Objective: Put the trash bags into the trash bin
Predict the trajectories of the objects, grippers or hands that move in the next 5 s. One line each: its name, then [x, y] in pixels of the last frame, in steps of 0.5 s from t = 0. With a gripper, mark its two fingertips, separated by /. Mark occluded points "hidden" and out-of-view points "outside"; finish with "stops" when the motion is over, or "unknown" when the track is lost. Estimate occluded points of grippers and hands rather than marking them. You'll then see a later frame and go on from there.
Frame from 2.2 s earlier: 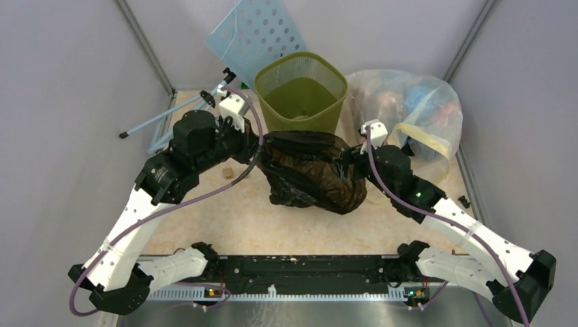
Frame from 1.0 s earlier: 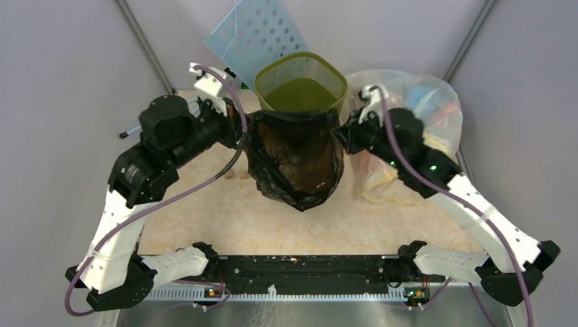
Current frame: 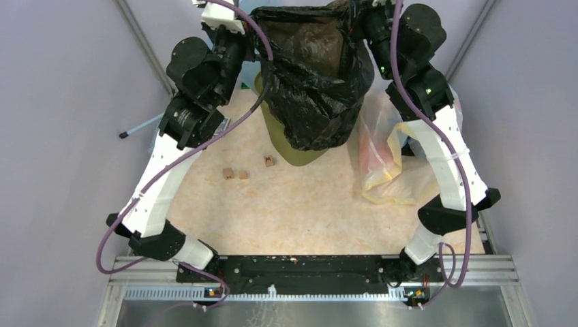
black trash bag: [314, 74] [307, 29] [303, 47] [304, 57] [307, 70] [309, 77] [307, 76] [306, 74] [302, 69] [299, 65] [297, 73]
robot's left gripper: [251, 16]/[251, 16] outside [247, 20]/[247, 20] [246, 25]/[246, 25] [250, 40]/[250, 40] [253, 57]/[253, 57] [254, 58]/[254, 58] [255, 54]/[255, 54] [258, 35]/[258, 35] [249, 34]/[249, 34] [254, 56]/[254, 56]
robot's right gripper: outside outside [348, 8]/[348, 8] [352, 16]/[352, 16] [358, 25]/[359, 25] [338, 58]/[365, 54] [339, 100]/[365, 97] [337, 111]/[348, 110] [343, 90]/[344, 90] [338, 88]/[338, 88] [334, 97]/[334, 97]

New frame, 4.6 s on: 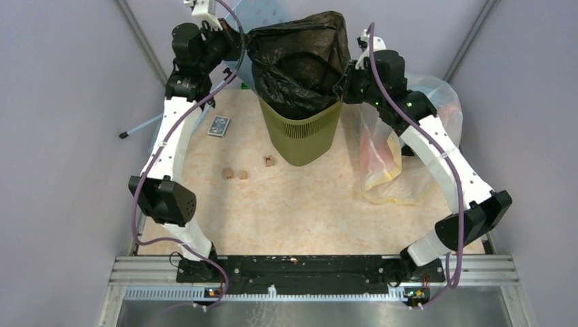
black trash bag: [298, 63] [297, 77] [296, 92] [295, 98] [298, 98] [306, 100] [311, 101] [311, 102] [311, 102] [314, 99] [319, 99]
green mesh trash bin: [301, 107] [301, 107] [301, 107] [301, 107] [303, 107] [310, 107] [314, 107] stops
robot's left gripper: [250, 36]/[250, 36] [251, 60]/[251, 60] [243, 93]/[243, 93] [240, 92]/[240, 92] [251, 87]/[254, 86] [261, 86]/[267, 86] stops
robot's right gripper: [335, 87]/[335, 87] [334, 104]/[334, 104] [333, 131]/[335, 131] [341, 113]/[348, 113] [340, 110]/[348, 111] [335, 115]/[348, 112] [343, 116]/[361, 111] [352, 91]/[367, 85] [320, 106]/[331, 94] [351, 84]/[351, 84] [362, 76]/[365, 76]

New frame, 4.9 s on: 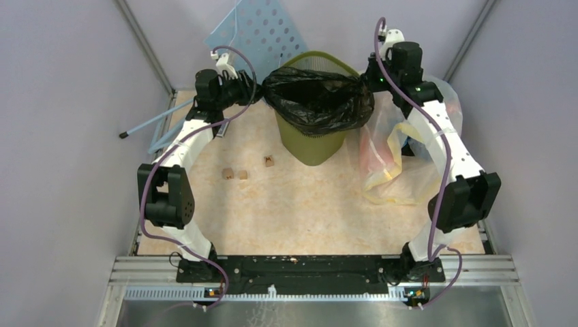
black trash bag: [319, 99] [318, 100] [312, 115] [301, 130] [297, 134] [296, 135] [298, 134] [299, 135] stops
green mesh trash bin: [314, 107] [315, 109] [310, 123] [304, 137] [303, 142] stops
robot's left gripper: [262, 90]/[268, 89] [266, 91]/[271, 91] [270, 97]/[274, 96] [269, 103]/[274, 103] [260, 105]/[265, 104] [250, 108]/[254, 108] [251, 115]/[251, 114] [253, 117]/[253, 117] [258, 121]/[258, 121] [266, 119]/[266, 119] [269, 116]/[269, 116]
robot's right gripper: [363, 78]/[364, 78] [356, 78]/[359, 78] [356, 93]/[356, 93] [346, 120]/[352, 121] [344, 122]/[357, 123] [349, 123]/[356, 123] [357, 120]/[357, 120] [356, 128]/[356, 128] [353, 126]/[361, 126] [349, 85]/[363, 78] [318, 108]/[324, 101]

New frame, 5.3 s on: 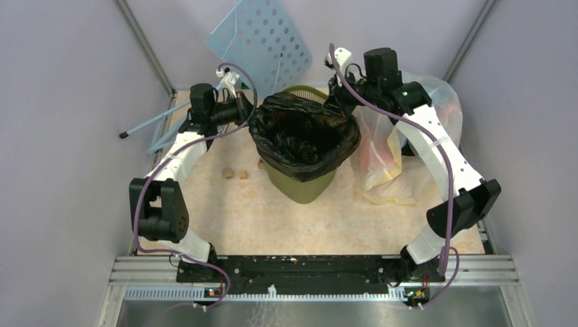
robot's left gripper: [269, 116]/[269, 116] [269, 110]/[269, 110] [271, 114]/[271, 114] [270, 123]/[270, 123] [257, 116]/[261, 115] [233, 129]/[243, 126] [246, 162]/[253, 159] [255, 161]/[260, 158] [260, 161]/[263, 158] [261, 160]/[264, 158] [265, 161]/[265, 160]
robot's right gripper: [322, 107]/[322, 106] [332, 84]/[332, 83] [325, 93]/[325, 93] [324, 112]/[324, 112] [347, 92]/[356, 92] [374, 115]/[389, 118] [355, 152]/[363, 153] [345, 147]/[349, 149] [343, 158]/[343, 158] [342, 163]/[345, 164] [344, 163]/[345, 163]

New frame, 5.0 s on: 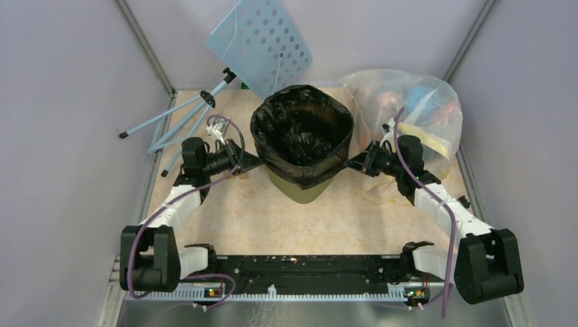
robot's left gripper: [265, 161]/[265, 161] [262, 168]/[264, 167] [261, 174]/[266, 171] [269, 176]/[273, 172] [262, 181]/[271, 175] [241, 167]/[257, 162] [235, 144]/[253, 141] [240, 139]/[257, 137] [239, 130]/[257, 129] [240, 122]/[259, 121] [247, 102]/[262, 102]
robot's right gripper: [344, 163]/[345, 163] [351, 156]/[357, 157] [346, 163]/[355, 164] [339, 166]/[346, 167] [342, 172]/[352, 175] [367, 126]/[374, 124] [304, 118]/[304, 118] [299, 154]/[299, 153] [304, 167]/[304, 167] [306, 173]/[306, 173] [306, 174]/[306, 174]

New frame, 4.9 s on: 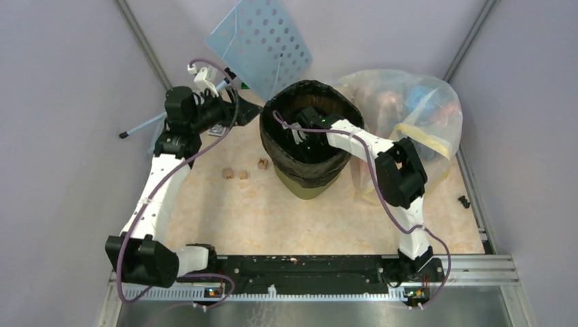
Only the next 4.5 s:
black trash bag: [311, 132] [310, 132] [309, 132] [308, 132] [307, 132] [307, 132] [307, 132] [311, 126] [296, 113] [268, 103]
green mesh trash bin: [311, 137] [310, 137] [309, 137] [308, 137] [307, 137] [307, 137] [307, 137] [311, 132] [296, 120] [269, 111]
robot's left gripper: [246, 108]/[262, 108] [258, 92]/[270, 91] [273, 93]/[279, 92] [276, 92]/[280, 91] [275, 90]/[279, 89] [270, 80]/[280, 81] [280, 86]/[293, 92] [283, 95]/[283, 95] [263, 89]/[263, 89] [218, 88]/[233, 88]
robot's right gripper: [306, 173]/[306, 173] [307, 173]/[307, 173] [309, 174]/[309, 174] [310, 174]/[310, 174] [305, 164]/[307, 162] [305, 139]/[309, 136] [340, 113]/[366, 104] [350, 105]/[378, 98] [339, 109]/[365, 103] [342, 121]/[367, 118]

